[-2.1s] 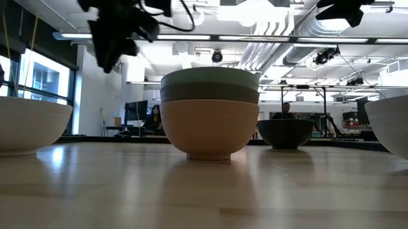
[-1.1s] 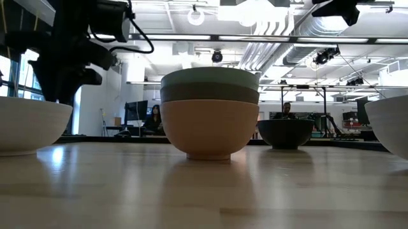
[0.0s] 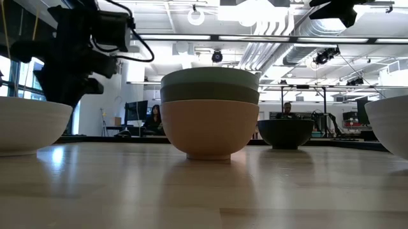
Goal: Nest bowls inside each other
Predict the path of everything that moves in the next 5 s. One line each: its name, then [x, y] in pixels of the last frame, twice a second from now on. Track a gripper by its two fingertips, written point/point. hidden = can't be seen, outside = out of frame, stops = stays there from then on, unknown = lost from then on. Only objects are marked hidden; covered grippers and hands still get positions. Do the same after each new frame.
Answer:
cream bowl: [14, 125] [44, 105] [74, 85] [129, 64] [190, 44] [214, 46] [215, 63] [215, 80] [215, 87] stops
robot's left gripper: [66, 118]/[57, 116] [64, 117]/[64, 117] [89, 96]/[89, 96] [145, 58]/[145, 58] [191, 60]/[191, 60] [202, 74]/[202, 74] [207, 89]/[207, 89] [209, 87]/[209, 84] [209, 86]/[211, 77] [212, 46]/[216, 38] [186, 13]/[191, 6]
robot's right gripper: [308, 7]/[309, 18] [308, 7]/[309, 18] [306, 4]/[306, 15] [304, 6]/[304, 17] [306, 10]/[306, 21] [307, 11]/[306, 22] [307, 11]/[307, 22] [307, 11]/[307, 22] [307, 12]/[307, 23] [328, 52]/[337, 58] [312, 73]/[323, 77]

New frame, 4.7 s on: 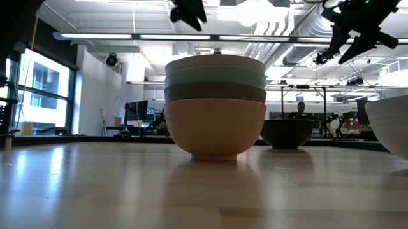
black bowl: [286, 134] [286, 134] [286, 134] [286, 134] [286, 134] [285, 133] [284, 131] [276, 114] [263, 75] [257, 39] [243, 27]
robot's left gripper: [200, 31]/[205, 23] [182, 8]/[186, 1] [179, 9]/[183, 1] [179, 9]/[183, 2] [179, 9]/[183, 2] [179, 9]/[182, 2] [177, 10]/[180, 3] [158, 20]/[160, 15] [130, 45]/[131, 42] [117, 68]/[119, 65] [112, 62]/[114, 59]
robot's right gripper: [327, 59]/[338, 64] [312, 87]/[324, 90] [303, 112]/[315, 115] [302, 121]/[314, 124] [303, 127]/[315, 129] [305, 129]/[308, 130] [304, 129]/[304, 129] [294, 120]/[294, 120] [279, 78]/[279, 78] [270, 53]/[270, 53] [259, 55]/[259, 55]

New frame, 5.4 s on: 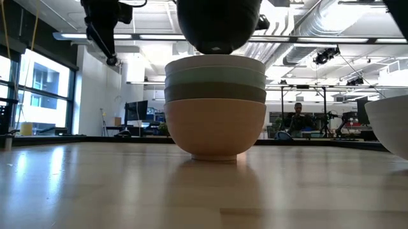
peach bowl: [215, 128] [215, 128] [215, 128] [215, 128] [220, 128] [223, 128] [224, 128] [227, 128] [221, 128] [212, 128] [212, 128]
olive brown bowl: [215, 113] [215, 113] [215, 113] [215, 113] [220, 113] [223, 113] [224, 113] [227, 113] [221, 113] [212, 113] [212, 113]
mint green bowl: [215, 98] [215, 98] [215, 98] [215, 98] [220, 98] [223, 99] [224, 98] [227, 97] [221, 97] [212, 97] [212, 97]
cream bowl: [215, 87] [215, 87] [215, 87] [215, 87] [219, 86] [222, 86] [224, 85] [227, 83] [221, 82] [212, 82] [212, 82]
black bowl: [219, 18] [213, 24] [212, 29] [213, 33] [214, 43] [215, 50] [218, 55] [225, 64] [221, 69] [212, 70] [212, 70]
robot's left gripper: [111, 58]/[113, 54] [108, 52]/[110, 48] [108, 52]/[110, 47] stops
robot's right gripper: [236, 37]/[236, 37] [231, 45]/[231, 45] [231, 46]/[231, 46] [230, 47]/[230, 47] [232, 62]/[232, 62] [230, 61]/[230, 61] [235, 62]/[235, 62] [237, 70]/[237, 70] [236, 84]/[236, 84] [226, 75]/[231, 78] [238, 38]/[243, 46]

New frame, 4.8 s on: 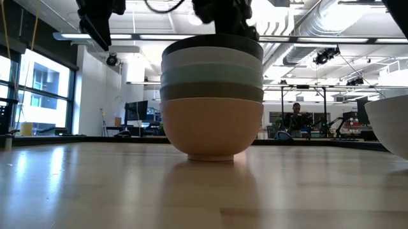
light grey bowl: [407, 127] [407, 127] [407, 127] [407, 127] [407, 127] [407, 127] [407, 127] [404, 119] [386, 69] [334, 22] [274, 6]
robot's left gripper: [107, 51]/[110, 46] [108, 50]/[110, 44] [108, 50]/[110, 44] [113, 49]/[115, 42] [117, 47]/[119, 40] [117, 47]/[119, 40] [119, 46]/[122, 39] stops
robot's right gripper: [221, 54]/[227, 60] [271, 14]/[273, 23] [341, 5]/[342, 17] outside outside outside outside outside outside [378, 11]/[378, 11] [308, 8]/[308, 8]

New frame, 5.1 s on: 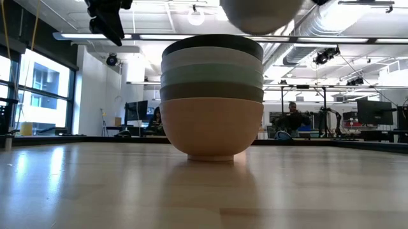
peach bowl: [212, 128] [212, 128] [212, 128] [212, 128] [210, 128] [210, 128] [207, 128] [203, 128] stops
olive brown bowl: [212, 113] [212, 113] [212, 113] [212, 113] [210, 113] [210, 112] [207, 111] [203, 110] stops
mint green bowl: [212, 97] [212, 97] [212, 97] [212, 97] [211, 96] [210, 95] [207, 94] [204, 91] stops
cream bowl: [212, 82] [212, 82] [212, 82] [212, 82] [211, 81] [210, 80] [207, 78] [205, 75] [203, 72] stops
black bowl: [212, 70] [212, 70] [212, 70] [212, 70] [212, 69] [210, 67] [208, 66] [206, 62] [205, 59] stops
light grey bowl: [262, 3] [228, 5] [217, 19] [210, 35] [213, 47] [211, 55] [209, 55] [207, 52] [205, 49] stops
robot's left gripper: [121, 46]/[123, 39] [120, 46]/[123, 39] [119, 46]/[121, 39] [119, 46]/[121, 39] [119, 46]/[121, 39] [119, 46]/[121, 39] [119, 46]/[121, 39] [118, 46]/[120, 40] [119, 46]/[121, 39] [84, 42]/[77, 31] [83, 26]/[68, 9]
robot's right gripper: [296, 10]/[296, 10] [259, 16]/[259, 16] [253, 29]/[253, 29] [247, 48]/[247, 48] [249, 53]/[249, 53] [246, 61]/[246, 61] [244, 62]/[244, 62] [240, 67]/[241, 68] [228, 56]/[237, 60] [223, 8]/[231, 17] outside

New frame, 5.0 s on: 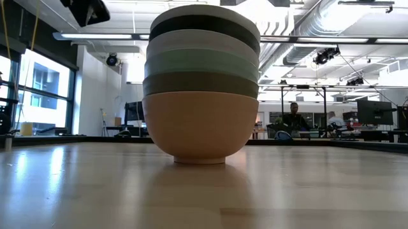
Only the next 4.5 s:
robot's left gripper: [83, 26]/[68, 9] [78, 44]/[55, 25] [49, 48]/[15, 24] [10, 68]/outside outside outside outside outside outside outside

